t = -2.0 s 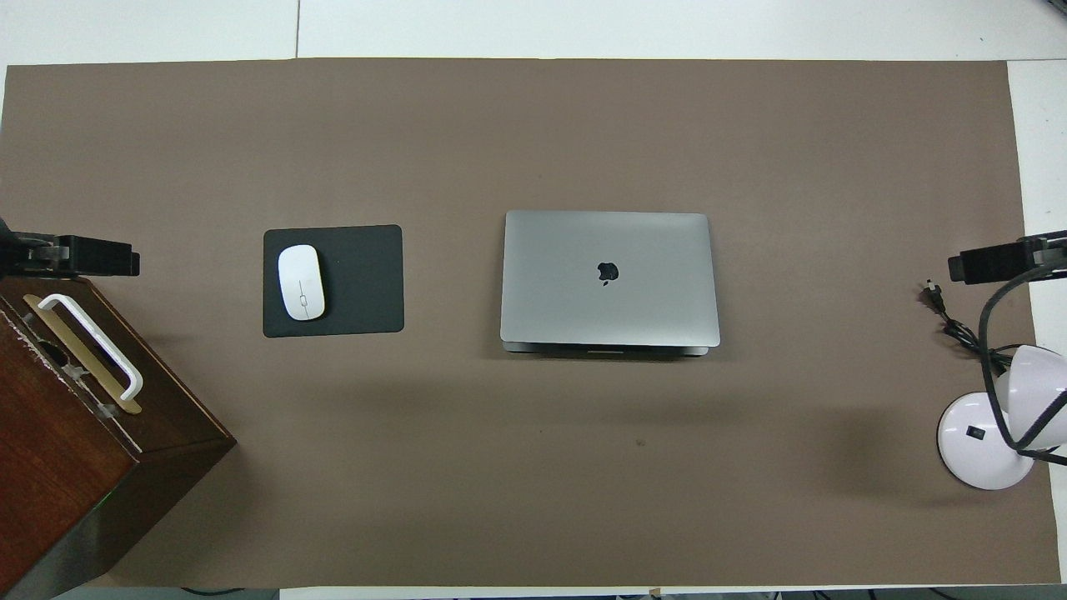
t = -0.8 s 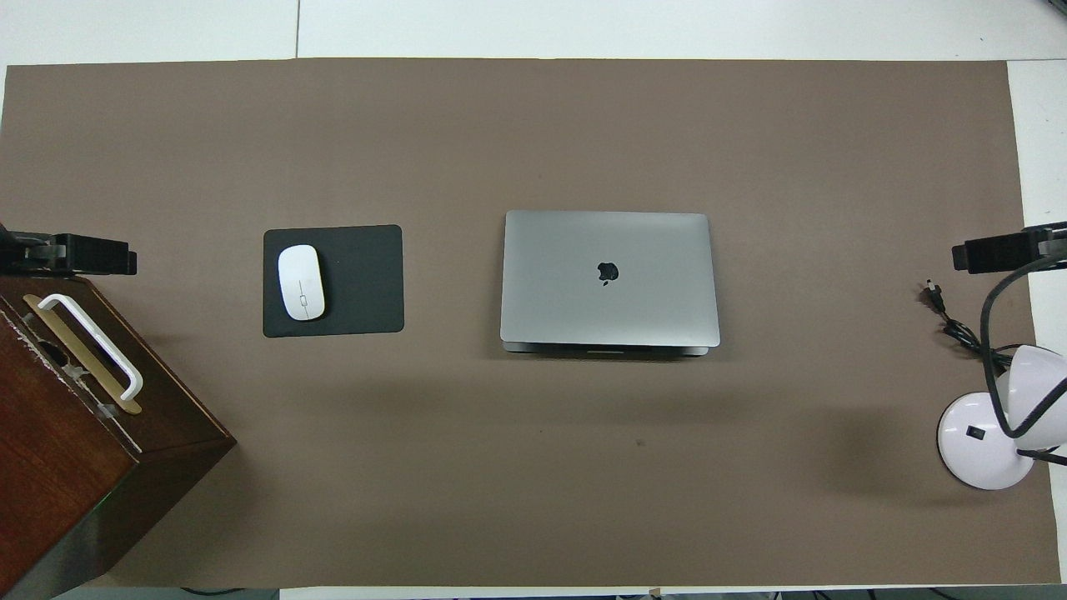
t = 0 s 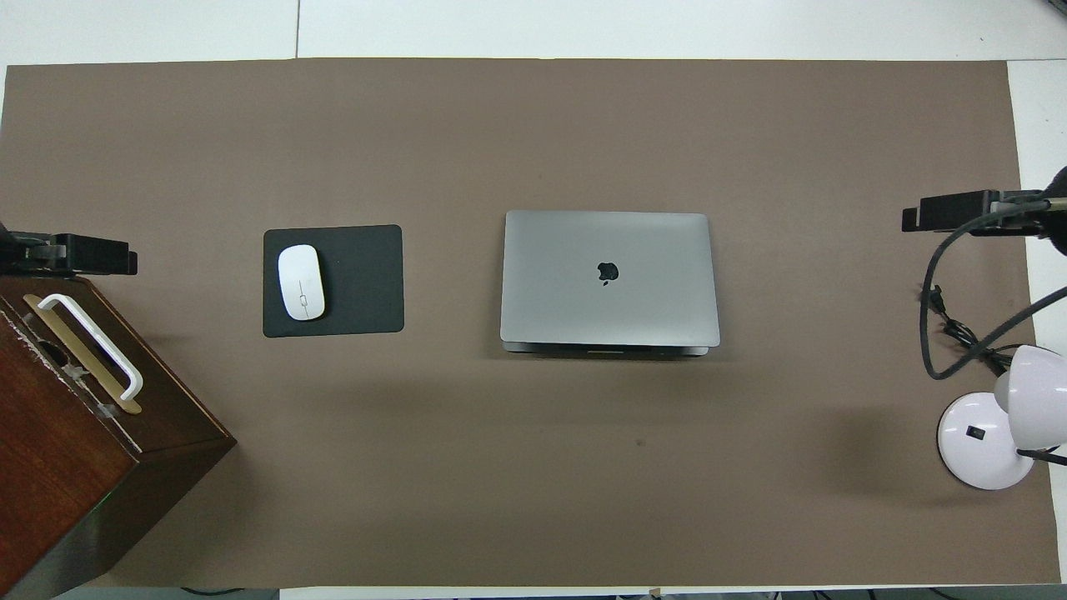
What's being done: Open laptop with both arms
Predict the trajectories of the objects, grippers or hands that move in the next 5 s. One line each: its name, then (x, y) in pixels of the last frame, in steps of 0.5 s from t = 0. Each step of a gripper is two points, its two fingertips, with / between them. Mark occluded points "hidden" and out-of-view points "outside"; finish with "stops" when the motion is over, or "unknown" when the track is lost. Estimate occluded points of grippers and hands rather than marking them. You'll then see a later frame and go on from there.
robot's left gripper: (125, 260)/(30, 262) (128, 261)/(34, 263) (95, 259)/(85, 259) (118, 243)/(117, 243) (211, 275)/(211, 275) (285, 317)/(285, 317) (345, 326)/(344, 326) (416, 326)/(415, 325) (459, 341)/(458, 341) (500, 361)/(499, 360) (517, 350)/(516, 350)
robot's right gripper: (990, 223)/(909, 219) (872, 242)/(820, 204) (766, 277)/(731, 228) (708, 339)/(683, 294) (667, 402)/(656, 352) (663, 427)/(648, 378) (671, 424)/(652, 378) (675, 413)/(653, 368) (668, 404)/(645, 360) (663, 398)/(639, 353) (661, 388)/(636, 344)

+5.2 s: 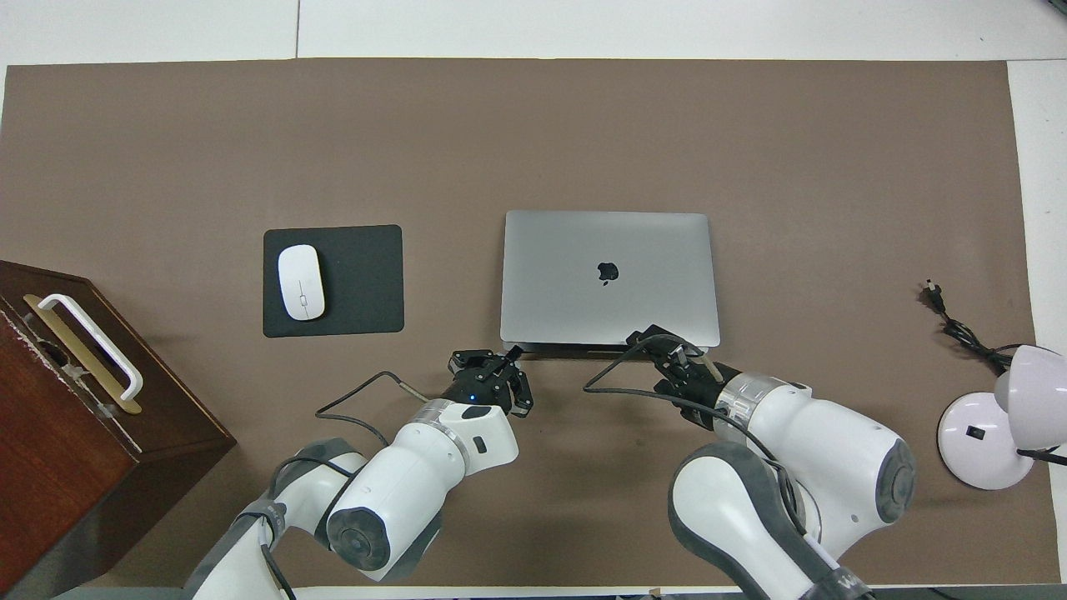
silver laptop: (609, 282) (609, 282) (609, 282) (609, 282) (609, 282) (610, 282) (610, 281) (610, 280) (611, 272) (612, 263) (614, 254)
robot's left gripper: (518, 347)/(518, 347) (519, 338)/(518, 337) (518, 331)/(517, 331) stops
robot's right gripper: (658, 382)/(632, 338) (656, 363)/(630, 319) (657, 353)/(632, 309) (655, 344)/(630, 300) (651, 336)/(626, 291) (639, 309)/(615, 263) (633, 277)/(610, 228) (641, 242)/(619, 192) (647, 214)/(626, 161) (654, 187)/(633, 133) (649, 173)/(627, 119)

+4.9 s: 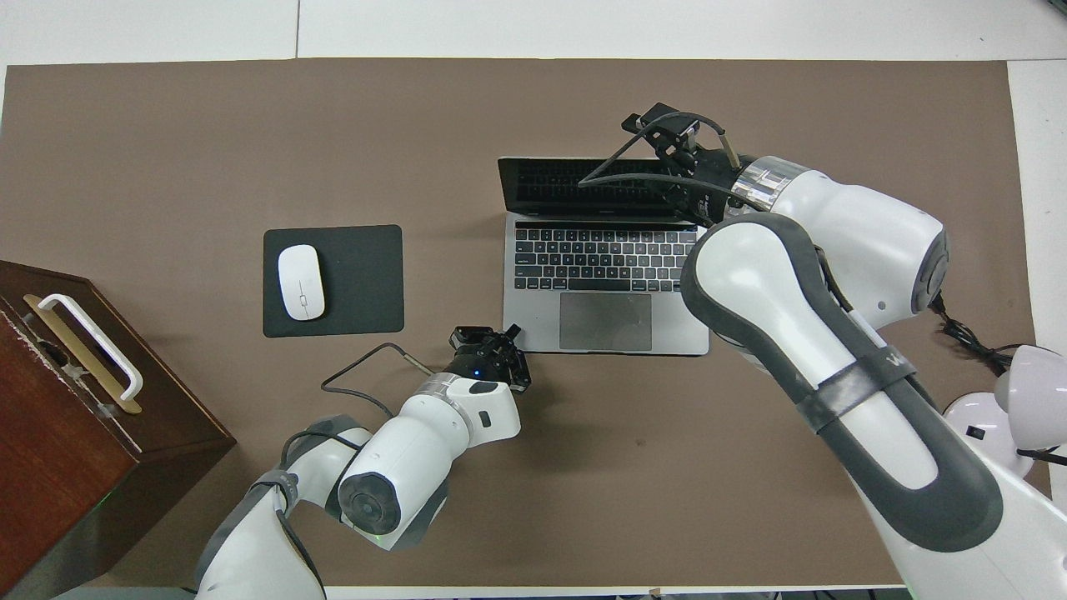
robot's left gripper: (516, 326)/(515, 326) (516, 326)/(515, 326) (515, 323)/(514, 323) (520, 303)/(520, 303) (498, 277)/(498, 277) (439, 242)/(438, 242) (278, 231)/(278, 231) (177, 253)/(149, 249) (114, 268)/(14, 267) (69, 260)/outside (73, 260)/outside
robot's right gripper: (650, 176)/(629, 122) (645, 167)/(624, 113) (633, 163)/(612, 98) (772, 177)/(716, 148) (898, 212)/(820, 213) (992, 259)/(902, 262) (993, 280)/(904, 280) (993, 281)/(904, 281) (1014, 285)/(925, 284) (1008, 286)/(918, 287) (996, 286)/(906, 289)

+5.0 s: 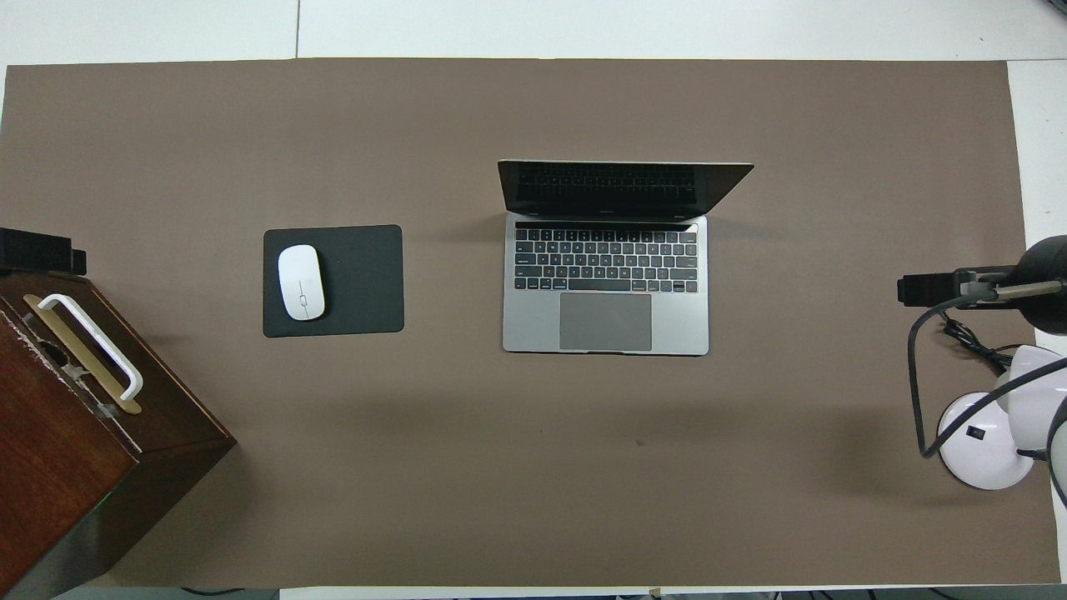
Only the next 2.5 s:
robot's right gripper: (996, 286)/(906, 289) (998, 285)/(907, 287) (1005, 260)/(913, 263) (1004, 257)/(912, 261) (1004, 259)/(912, 262) (1016, 262)/(923, 265)

